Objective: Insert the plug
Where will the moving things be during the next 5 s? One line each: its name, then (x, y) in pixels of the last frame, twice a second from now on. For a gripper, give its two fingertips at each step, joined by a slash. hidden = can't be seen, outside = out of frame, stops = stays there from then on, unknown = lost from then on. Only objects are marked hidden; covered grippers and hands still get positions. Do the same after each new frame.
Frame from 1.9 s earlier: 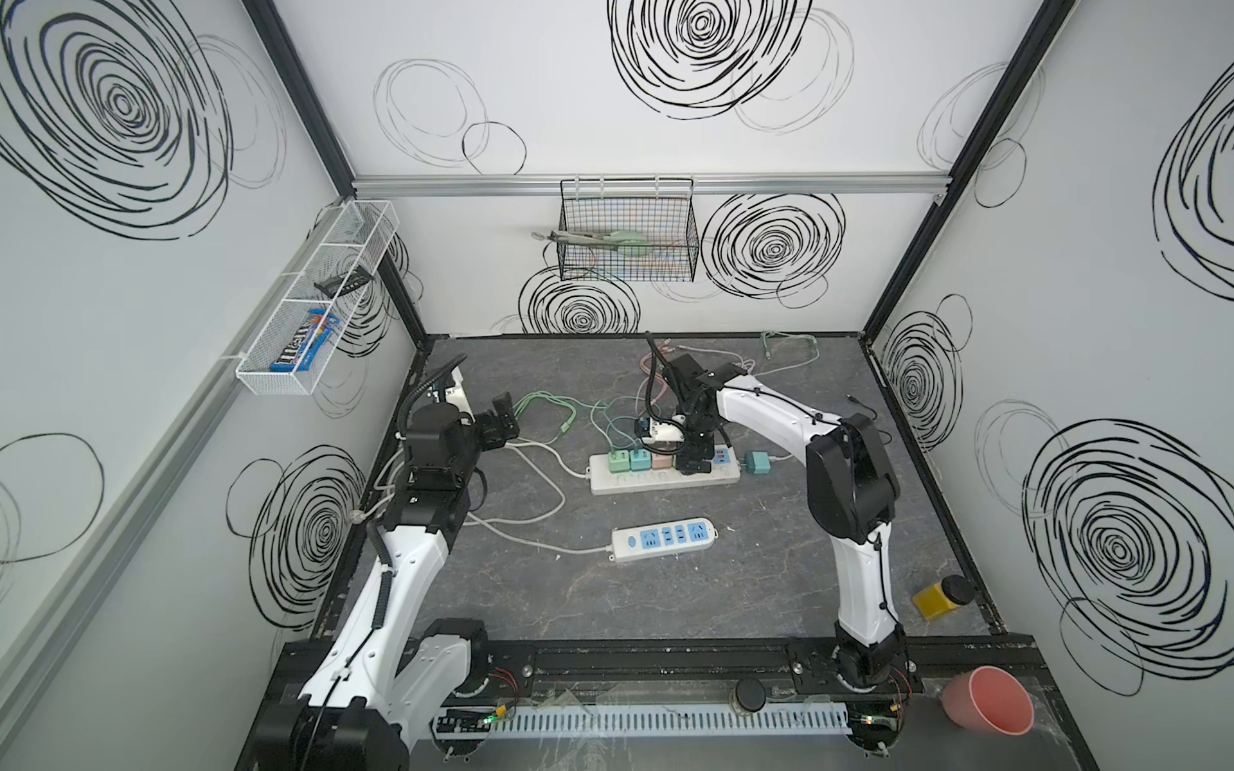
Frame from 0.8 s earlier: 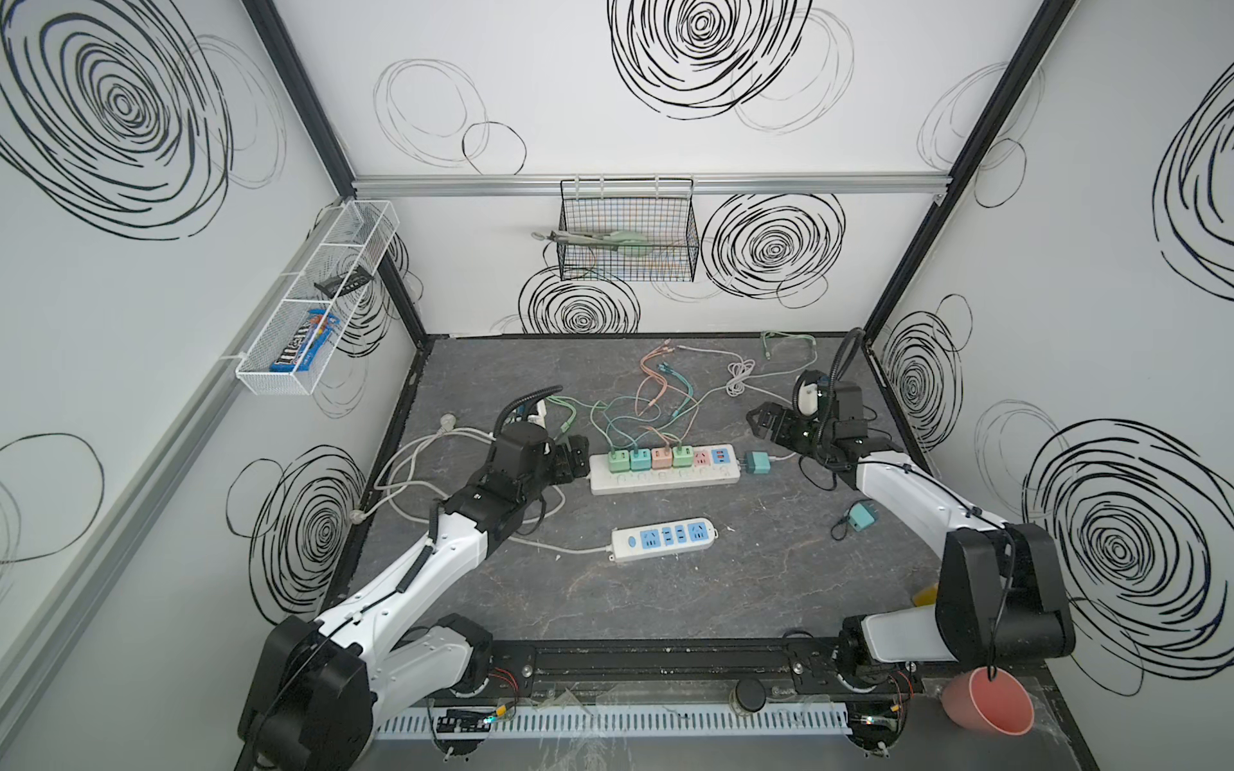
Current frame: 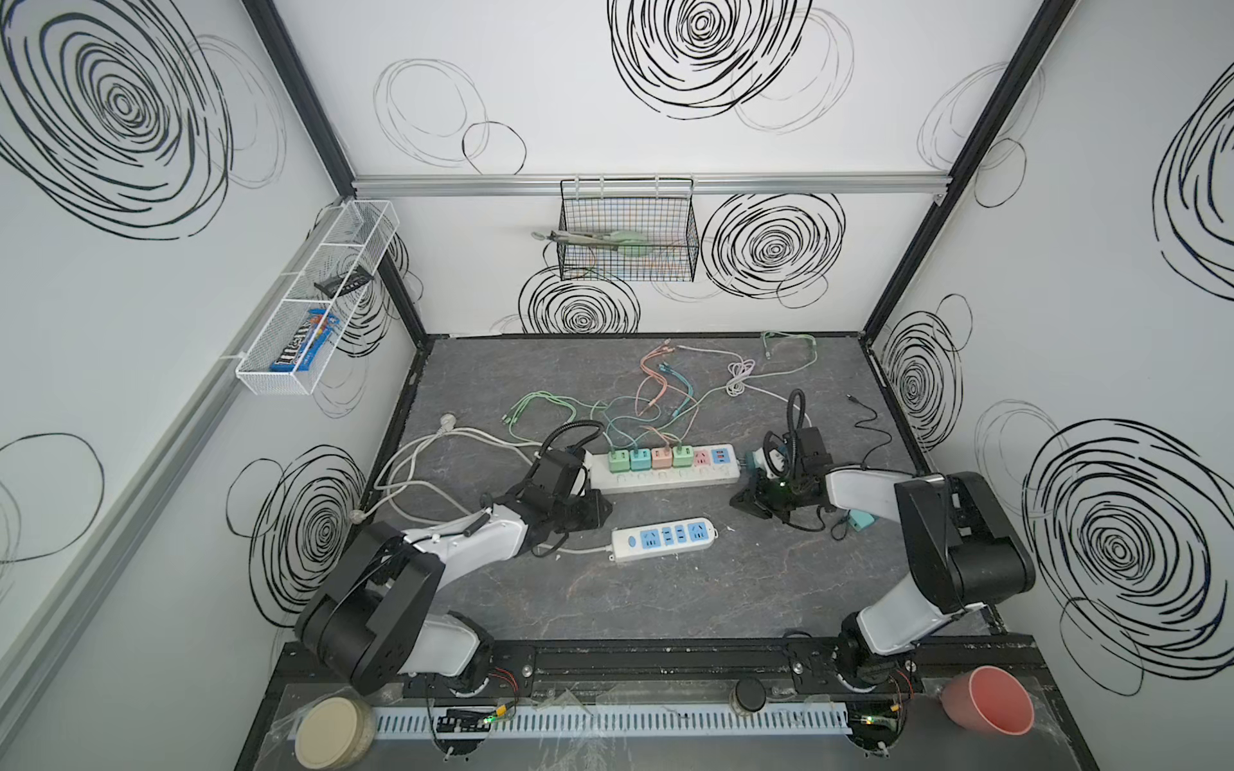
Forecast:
large white power strip: (663, 468) (662, 451) (662, 433) stops
small white and blue power strip: (663, 538) (663, 538) (663, 538) (663, 538) (663, 538) (663, 538) (663, 538) (670, 522) (677, 507) stops
robot's left gripper: (608, 507)/(616, 506) (600, 487)/(609, 485) (597, 450)/(607, 448) (593, 440)/(611, 437) (573, 429)/(607, 422) (544, 418)/(585, 409) (522, 418)/(563, 406) (522, 424)/(564, 411) (526, 428)/(567, 416) (528, 428)/(569, 416) (536, 421)/(579, 412)
robot's right gripper: (730, 503)/(732, 505) (714, 480)/(716, 482) (701, 446)/(707, 451) (692, 431)/(714, 443) (665, 453)/(698, 442) (652, 482)/(676, 447) (648, 576)/(645, 526) (647, 552)/(646, 522) (657, 520)/(658, 492) (657, 527)/(657, 491) (660, 525)/(662, 477)

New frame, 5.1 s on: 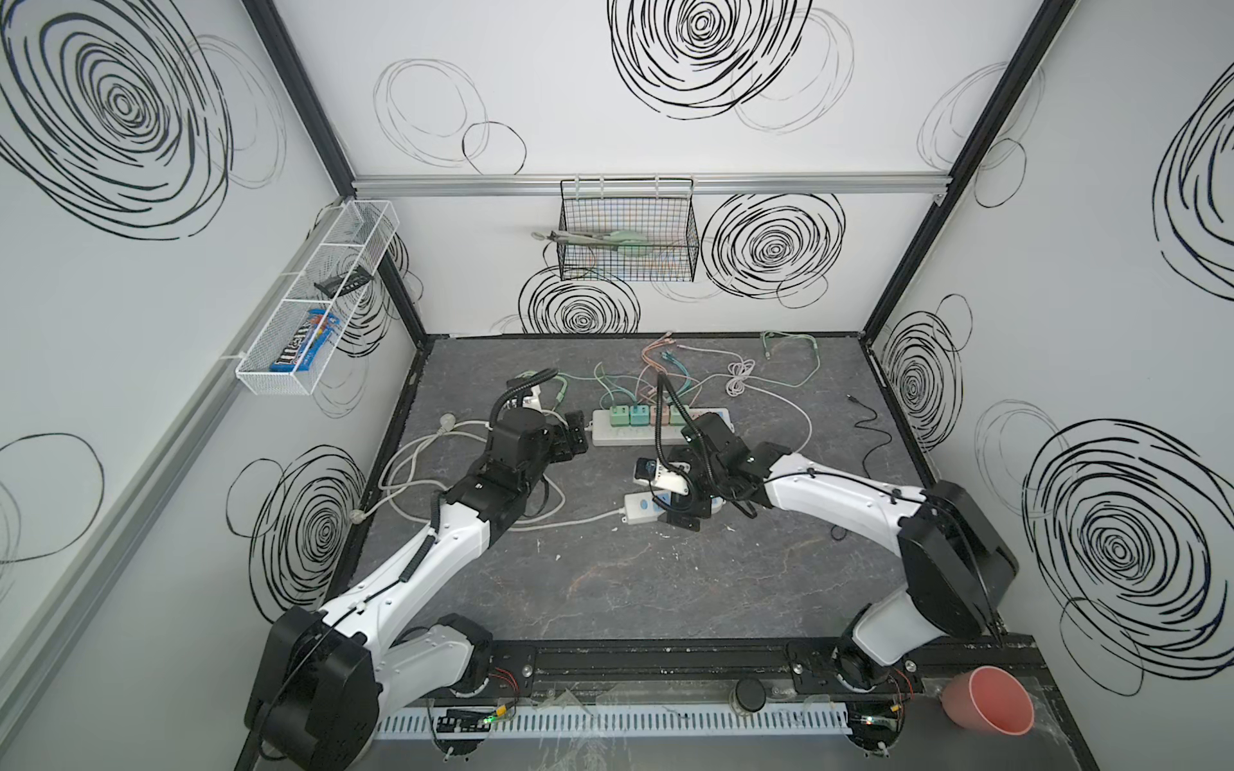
teal plug with white cable: hidden (758, 463) (758, 463) (758, 463) (763, 473) (773, 496) (783, 516) (796, 520) (801, 523) (798, 524) hidden
robot's left gripper: (539, 421)/(583, 413) (564, 413)/(612, 414) (564, 413)/(613, 414) (565, 414)/(613, 415) stops
robot's right gripper: (661, 518)/(666, 470) (694, 422)/(733, 394) (782, 389)/(819, 406) (763, 429)/(778, 439) (751, 444)/(752, 445) (754, 473)/(755, 473) (751, 495)/(776, 504) (764, 495)/(807, 513) (777, 513)/(818, 530) (780, 523)/(813, 536) (784, 525)/(806, 534)

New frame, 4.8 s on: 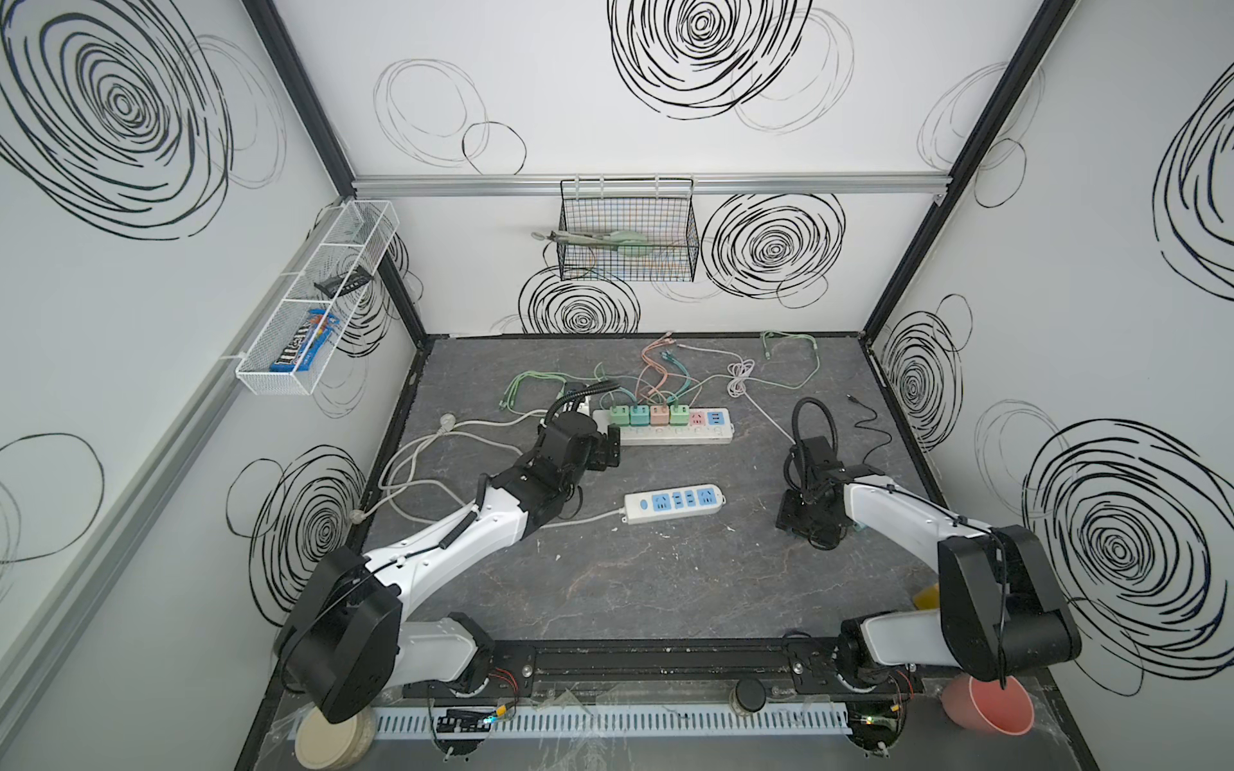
teal plug with white cable: hidden hidden (713, 459) (702, 463) (695, 477) (698, 471) (697, 463) (690, 453) (678, 431) (700, 428) (717, 429)
robot's left gripper: (569, 421)/(616, 424) (573, 422)/(619, 426) (627, 425)/(665, 445) (659, 432)/(681, 468) (660, 408)/(686, 449) (677, 441)/(698, 473) (692, 457)/(703, 473) (689, 453)/(696, 461) (674, 426)/(682, 432) (693, 419)/(700, 427) (718, 427)/(724, 438)
robot's right gripper: (782, 524)/(809, 535) (773, 500)/(794, 506) (717, 460)/(735, 449) (697, 477)/(708, 455) (690, 496)/(696, 471) (694, 480)/(703, 457) (688, 479)/(697, 456) (682, 480)/(699, 444) (721, 417)/(763, 402) (711, 417)/(732, 445) (681, 386)/(690, 421)

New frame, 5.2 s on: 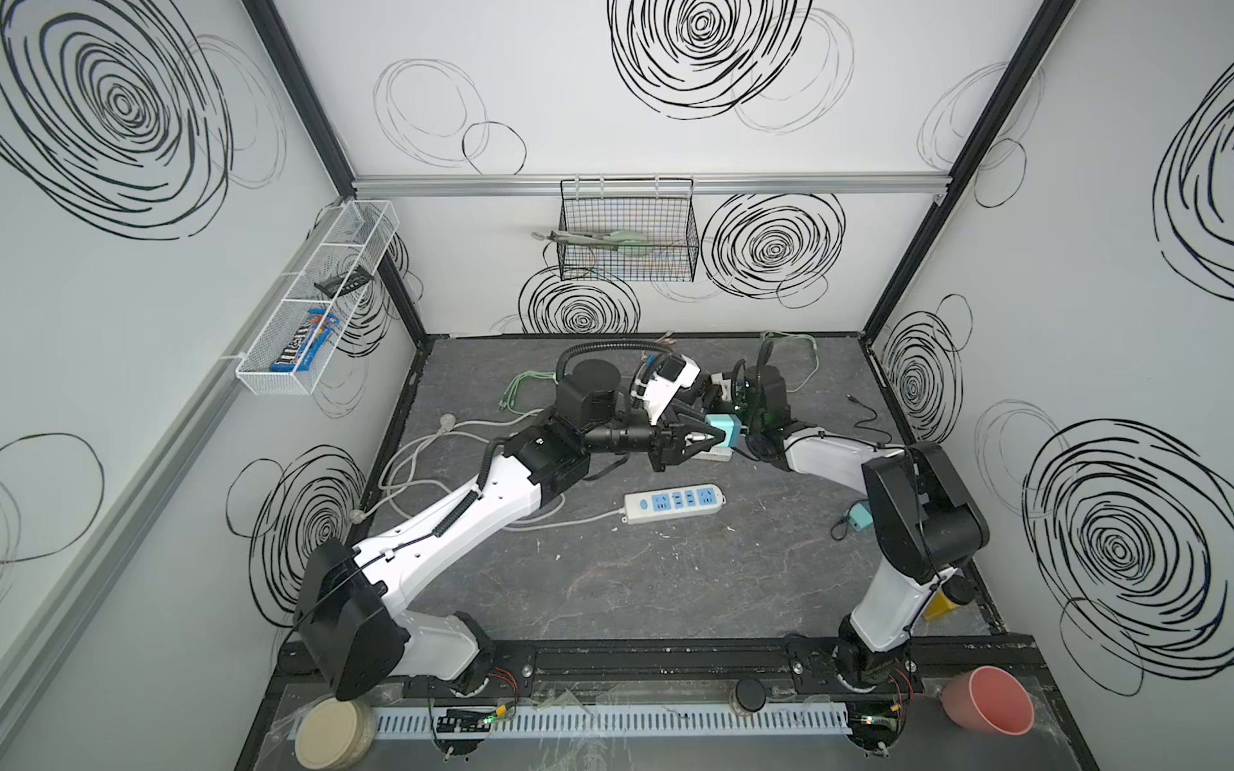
teal plug with white cable: (719, 430) (719, 430) (710, 426) (640, 374) hidden hidden hidden hidden hidden hidden hidden
robot's left gripper: (719, 428)/(725, 438) (717, 427)/(723, 437) (707, 422)/(713, 432) (623, 370)/(635, 379) (459, 333)/(477, 332) (404, 362)/(421, 359) (536, 396)/(550, 400) (616, 451)/(625, 461) (647, 479)/(652, 491) (663, 485)/(665, 498) (669, 489)/(669, 502)
robot's right gripper: (666, 389)/(675, 425) (679, 400)/(679, 401) (719, 355)/(720, 357) (613, 364)/(614, 364) (523, 427)/(541, 411) (625, 409)/(652, 389) (671, 408)/(708, 388) (705, 400)/(745, 389) (711, 402)/(752, 391) (767, 401)/(804, 408) (765, 406)/(800, 415)

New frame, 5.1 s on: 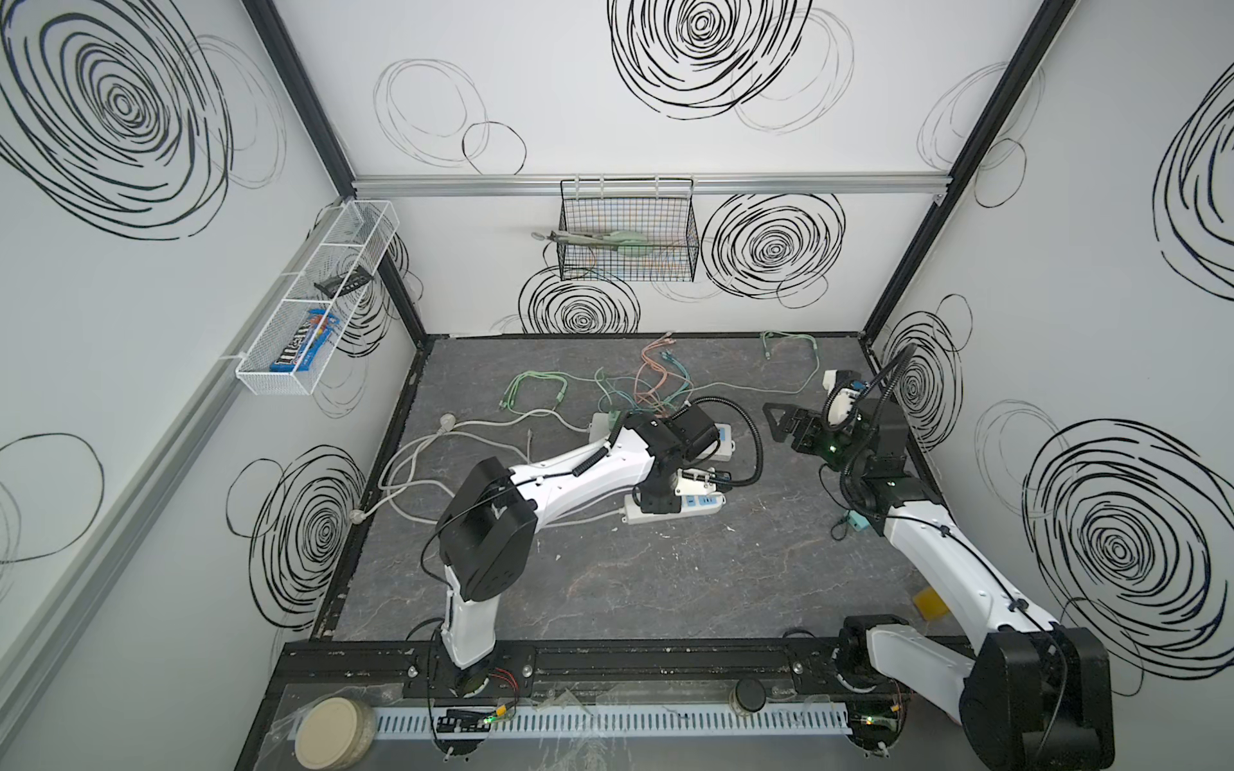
robot's left gripper: (670, 488)/(670, 501) (669, 490)/(669, 503) (670, 493)/(671, 505) (674, 494)/(674, 507) (670, 491)/(670, 503) (671, 491)/(671, 504) (670, 492)/(670, 504) (671, 490)/(672, 501) (667, 436)/(679, 480) (611, 378)/(651, 407) (580, 382)/(625, 398)
robot's right gripper: (765, 406)/(800, 415) (765, 406)/(799, 415) (764, 407)/(798, 415) (763, 407)/(797, 415) (763, 408)/(797, 416) (763, 408)/(797, 416) (763, 408)/(797, 417) (763, 409)/(797, 417) (758, 395)/(792, 405) (721, 381)/(750, 392) (740, 376)/(761, 403)

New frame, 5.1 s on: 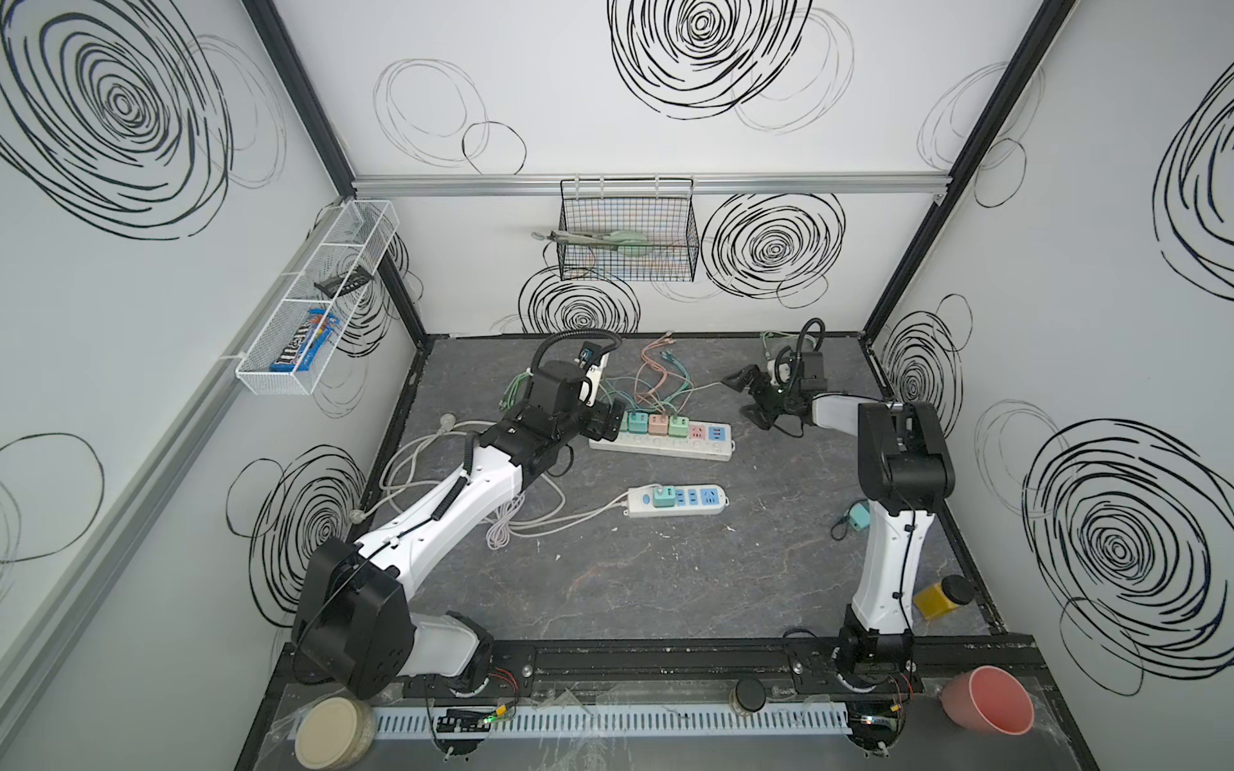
teal plug with black cable: (860, 517) hidden (860, 517) hidden (860, 517) (860, 517) (837, 509) (802, 499) (793, 495) stops
light green cable: (775, 362) (775, 362) (729, 348) (737, 359) (745, 364) stops
robot's left gripper: (580, 384)/(624, 400) (573, 384)/(618, 399) (572, 385)/(617, 400) (558, 382)/(605, 393) (558, 382)/(606, 391) (557, 387)/(606, 397) (550, 390)/(599, 401) (598, 410)/(640, 431) (609, 415)/(651, 439) (605, 412)/(647, 435) (638, 425)/(675, 458)
robot's right gripper: (723, 381)/(741, 409) (717, 366)/(720, 372) (753, 283)/(755, 283) (664, 323)/(674, 325) (808, 360)/(844, 378) (853, 471)/(886, 510) (842, 491)/(858, 507) (780, 475)/(782, 476) (784, 471)/(803, 477) (790, 491)/(795, 492) (776, 447)/(778, 447)

